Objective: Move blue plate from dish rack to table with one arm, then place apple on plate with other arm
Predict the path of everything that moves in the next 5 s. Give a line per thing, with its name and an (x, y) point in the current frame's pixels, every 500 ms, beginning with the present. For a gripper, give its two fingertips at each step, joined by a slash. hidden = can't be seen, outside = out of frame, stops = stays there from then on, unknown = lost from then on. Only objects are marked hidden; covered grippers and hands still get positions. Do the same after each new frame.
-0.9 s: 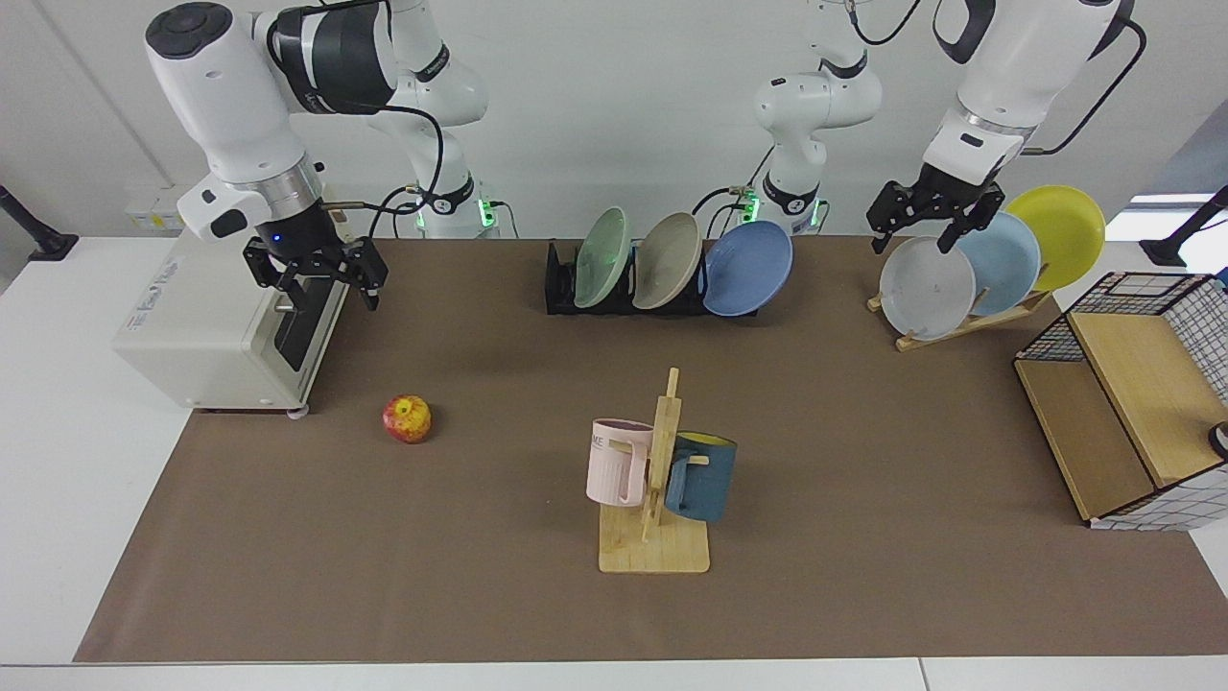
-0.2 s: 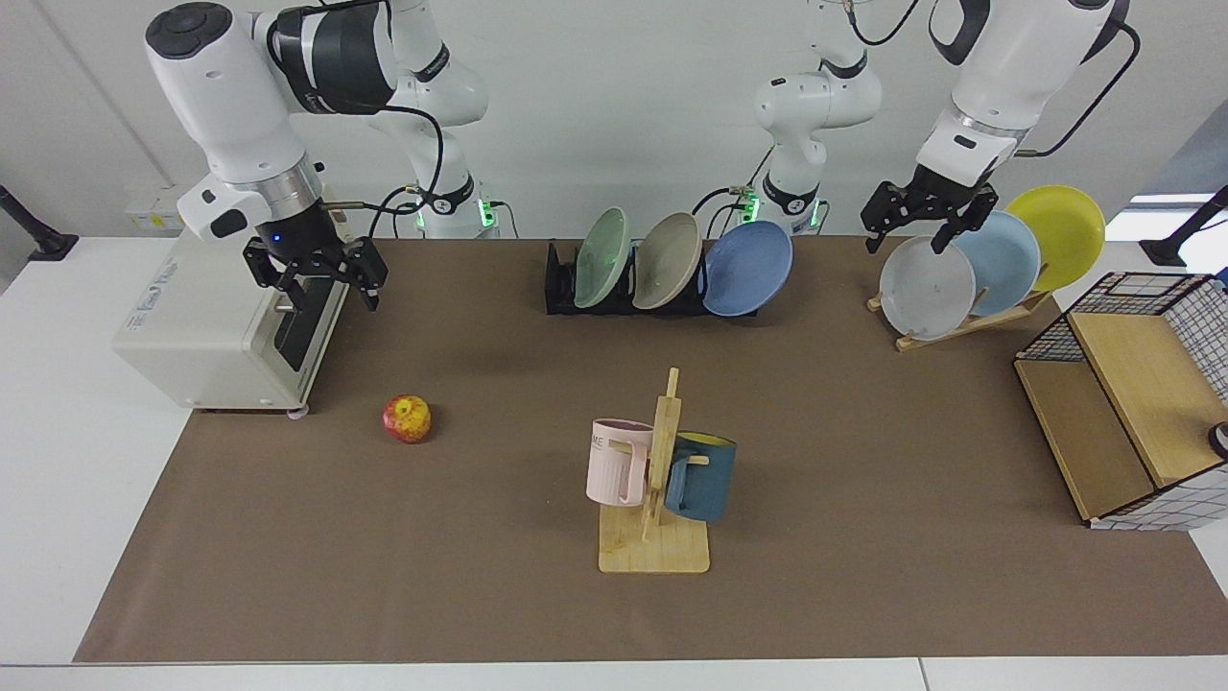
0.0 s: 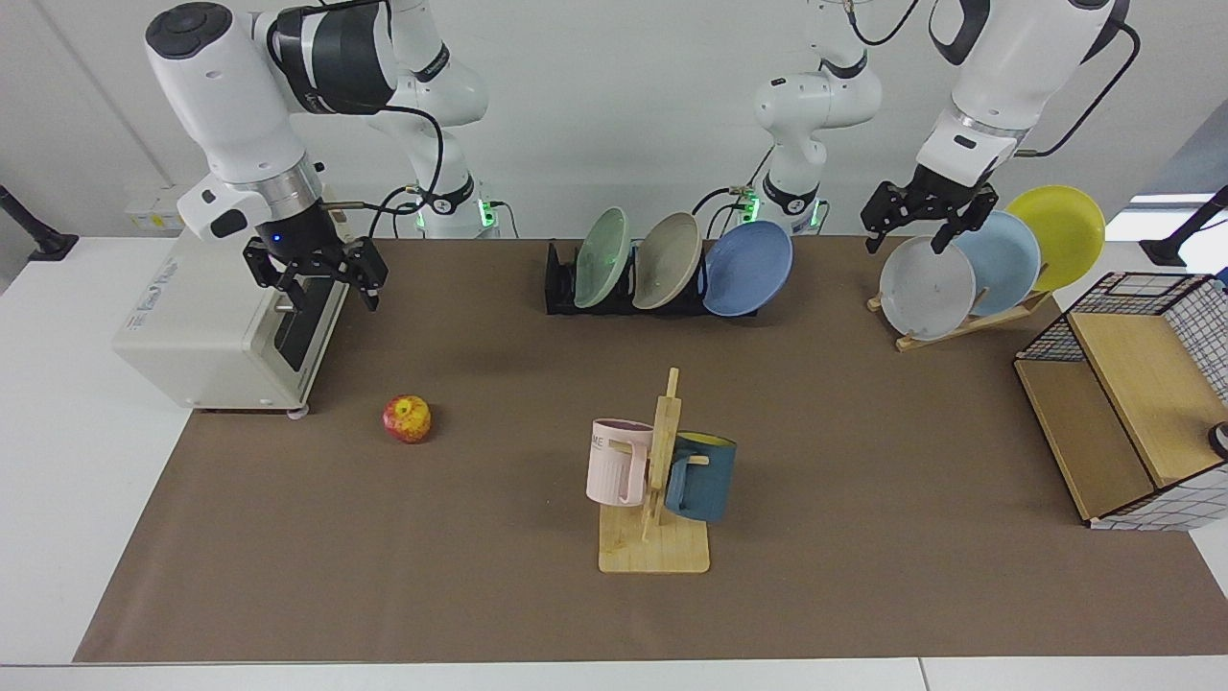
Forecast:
blue plate: (746, 269) (746, 269) (746, 269) (746, 269) (746, 269) (741, 267) (744, 267) (772, 258) (779, 323) (736, 354) (647, 383)
red and yellow apple: (407, 418) (407, 418) (407, 418) (407, 418) (407, 418) (407, 418) (405, 418) (405, 417) (389, 406) (384, 394) (388, 386)
robot's left gripper: (871, 249)/(931, 249) (869, 250)/(929, 249) (775, 239)/(831, 230) (764, 240)/(815, 229) (754, 250)/(801, 239) (777, 249)/(782, 248) (787, 236)/(791, 235) (816, 228)/(820, 226) (826, 296)/(830, 295) (719, 353)/(723, 352) (689, 363)/(693, 362)
robot's right gripper: (305, 306)/(372, 306) (290, 305)/(355, 308) (294, 305)/(359, 307) (334, 348)/(398, 349) (370, 407)/(426, 408) (377, 419)/(431, 421) (380, 424)/(431, 427) (390, 424)/(431, 425) (374, 414)/(418, 414) (372, 396)/(419, 395) (373, 396)/(419, 395)

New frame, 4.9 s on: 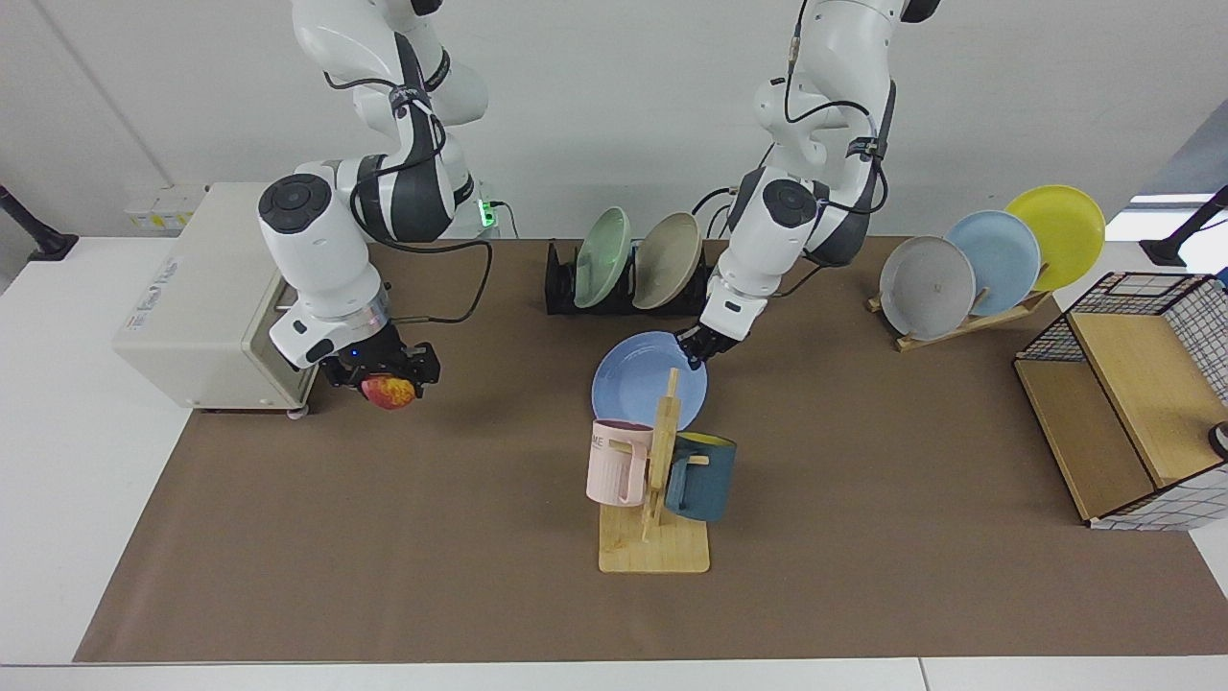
red and yellow apple: (388, 386) (393, 386) (444, 378) (511, 363) (588, 362) (638, 377) stops
robot's left gripper: (692, 364)/(696, 363) (672, 360)/(701, 355) (736, 352)/(784, 338) (841, 294)/(896, 286) (878, 262)/(936, 256) stops
robot's right gripper: (373, 396)/(419, 395) (379, 396)/(426, 394) (418, 391)/(464, 388) (541, 360)/(584, 363) (608, 369)/(648, 374) (617, 386)/(654, 391) (620, 378)/(670, 384) (541, 389)/(598, 388) (384, 400)/(448, 392) (315, 333)/(383, 326) (323, 300)/(388, 299)

